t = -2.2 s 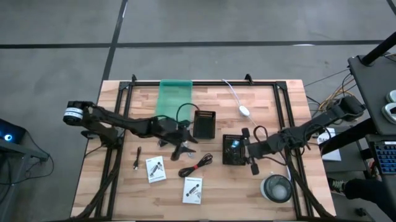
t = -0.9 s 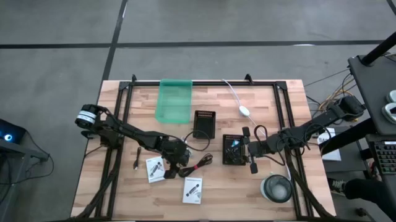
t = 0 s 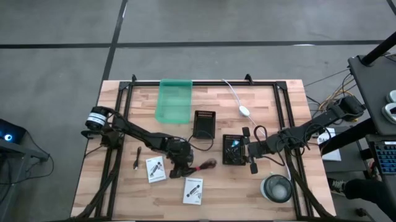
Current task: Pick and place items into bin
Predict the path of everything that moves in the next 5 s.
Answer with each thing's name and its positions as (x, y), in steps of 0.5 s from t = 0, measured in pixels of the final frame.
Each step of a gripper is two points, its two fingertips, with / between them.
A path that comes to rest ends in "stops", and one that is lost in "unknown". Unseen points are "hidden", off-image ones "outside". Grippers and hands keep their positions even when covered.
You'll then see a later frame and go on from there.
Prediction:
black cable with red tie: (198, 168) (198, 163) (193, 128) (180, 92) (176, 96) stops
robot's left gripper: (188, 169)/(188, 171) (188, 166)/(188, 166) (185, 128)/(185, 128) (173, 98)/(173, 99) (171, 101)/(171, 102) (175, 104)/(177, 106) (189, 122)/(187, 129) (180, 136)/(177, 144) (173, 134)/(172, 142) (173, 137)/(172, 144) (172, 139)/(172, 141)

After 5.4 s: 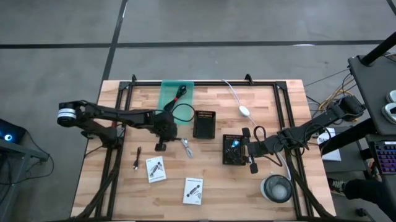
small black cable bundle: (170, 139) (178, 117) (175, 111) (183, 117) (182, 118) (182, 118) (182, 118) hidden (169, 106) stops
robot's left gripper: (175, 139)/(175, 140) (184, 115)/(184, 116) (181, 109)/(181, 111) (184, 110)/(183, 117) (190, 117)/(188, 124) (194, 131)/(191, 138) (197, 126)/(197, 127) (192, 116)/(191, 116) (183, 109)/(183, 110) (190, 136)/(187, 142) (189, 144)/(185, 150)

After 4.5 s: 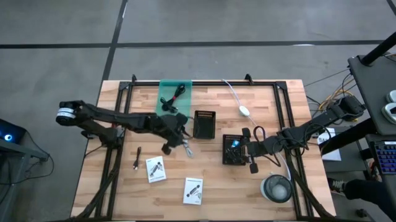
white cable bundle: (187, 147) (187, 147) (187, 147) hidden hidden (178, 112) (176, 115) stops
robot's left gripper: (190, 136)/(187, 142) (189, 144)/(185, 150) (190, 145)/(186, 151) (188, 147)/(187, 148) (184, 132)/(184, 133) (179, 110)/(179, 110) (177, 108)/(177, 110) (175, 105)/(175, 112) (144, 130)/(150, 135) (135, 143)/(142, 148) (135, 153)/(141, 157)

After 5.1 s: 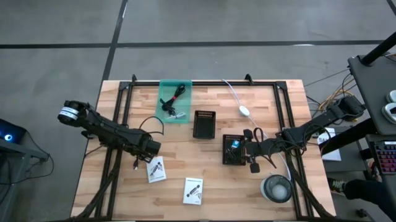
short black USB cable: (137, 158) (140, 153) (161, 131) (178, 110) (181, 104) stops
robot's left gripper: (133, 153)/(140, 157) (138, 159)/(138, 160) (175, 137)/(175, 137) (178, 102)/(178, 102) (181, 101)/(182, 108) (175, 126)/(178, 133) (171, 156)/(177, 160) (166, 161)/(174, 164) (165, 171)/(173, 172) (162, 168)/(171, 168) (160, 171)/(168, 172)

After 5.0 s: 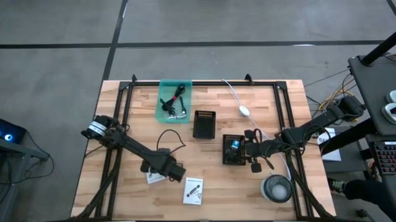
white product box: (155, 170) (161, 165) (182, 151) (201, 128) (205, 124) (206, 123) (207, 124) stops
robot's left gripper: (160, 171)/(168, 172) (167, 171)/(168, 171) (184, 159)/(185, 159) (208, 133)/(208, 133) (211, 126)/(211, 126) (211, 125)/(211, 125) (210, 125)/(212, 126) (207, 121)/(213, 124) (215, 154)/(218, 160) (212, 189)/(216, 195) (209, 192)/(215, 197)

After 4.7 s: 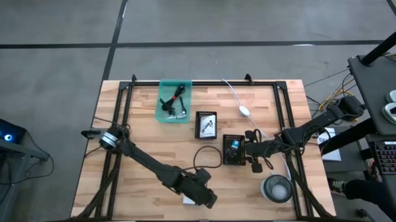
white product box: (193, 191) (193, 191) (191, 190) (188, 189) (182, 183) (176, 179) (183, 170) (199, 141) (208, 123) (205, 123) (205, 124)
robot's left gripper: (209, 191)/(214, 196) (207, 193)/(214, 197) (200, 196)/(207, 199) (200, 199)/(207, 202) (183, 189)/(191, 193) (180, 190)/(183, 191) (189, 180)/(189, 180) (217, 135)/(217, 135) (214, 130)/(214, 130) (209, 128)/(210, 128) (212, 114)/(215, 119)

